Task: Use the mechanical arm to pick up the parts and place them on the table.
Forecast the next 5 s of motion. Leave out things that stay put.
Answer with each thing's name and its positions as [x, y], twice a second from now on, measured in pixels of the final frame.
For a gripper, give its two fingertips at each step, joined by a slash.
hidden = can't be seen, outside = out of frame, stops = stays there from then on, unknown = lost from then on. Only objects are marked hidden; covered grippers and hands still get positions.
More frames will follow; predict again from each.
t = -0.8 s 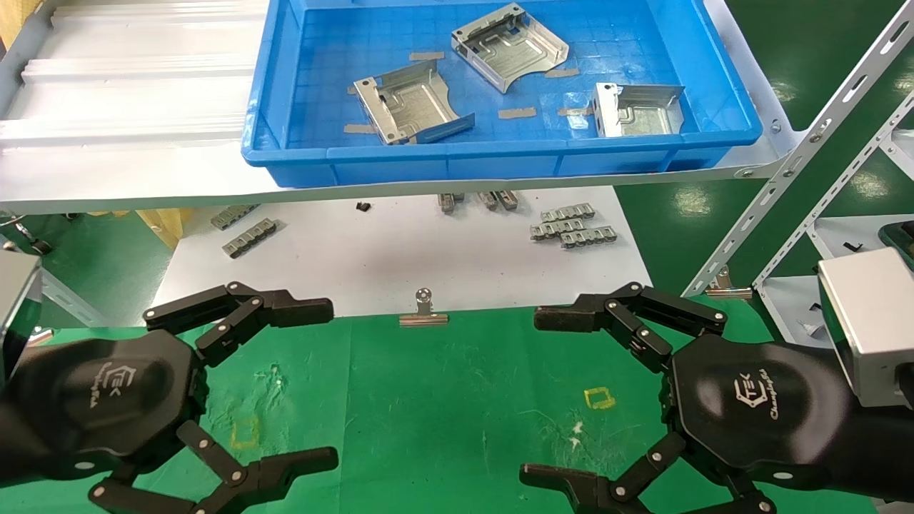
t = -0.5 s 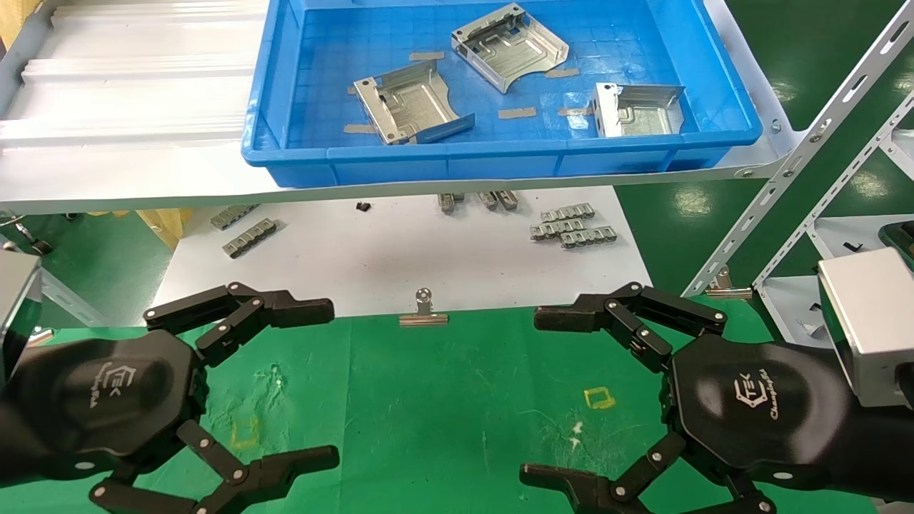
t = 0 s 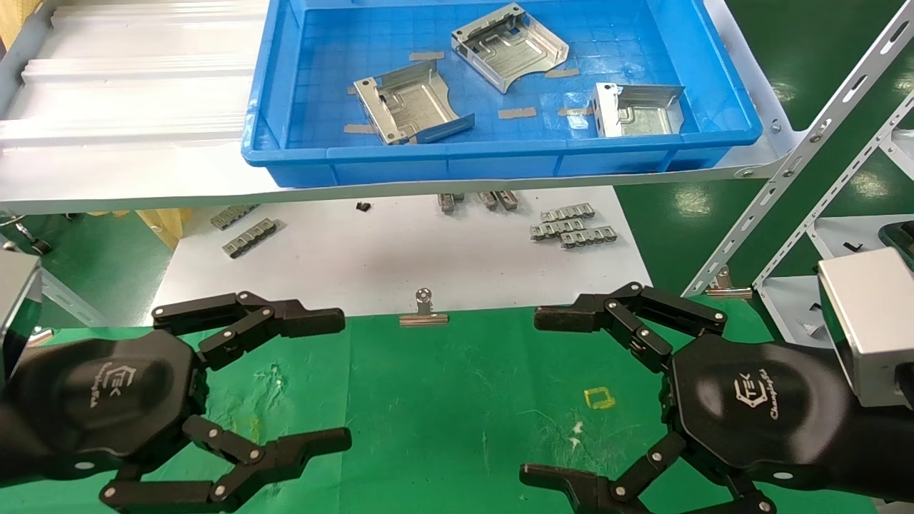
stamped silver metal bracket: [508, 46] [508, 46] [508, 46] [508, 46] [508, 46] [508, 46] [514, 44] [521, 9] [523, 138] [581, 348] [604, 398]
left gripper: [343, 320]/[350, 438] [355, 345]/[359, 401] [357, 354]/[361, 390] [358, 360]/[360, 384] [358, 366]/[360, 378] [358, 366]/[360, 378] [358, 366]/[360, 378] [358, 361]/[361, 381] [355, 342]/[360, 406] [342, 320]/[348, 438] [333, 311]/[339, 455]
right gripper: [536, 318]/[521, 474] [522, 238]/[494, 360] [502, 176]/[481, 262] [480, 118]/[472, 168] [458, 61]/[463, 74] [460, 60]/[463, 70] [468, 62]/[470, 70] [476, 16]/[477, 23] [484, 180]/[483, 187] [558, 397]/[557, 404] [582, 437]/[582, 443]

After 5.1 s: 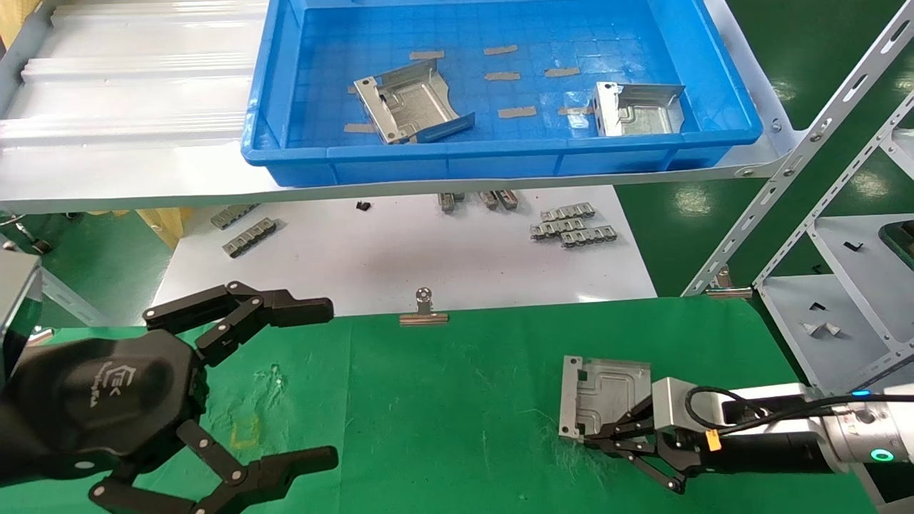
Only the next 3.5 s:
stamped silver metal bracket: [606, 400] [603, 384] [615, 370] [603, 388] [598, 385] stops
right gripper: [584, 437]/[584, 443] [583, 420]/[583, 425] [596, 404]/[596, 410] [584, 423]/[584, 428] [573, 378]/[569, 415] [562, 334]/[554, 401] [558, 312]/[547, 400] [543, 312]/[531, 409]

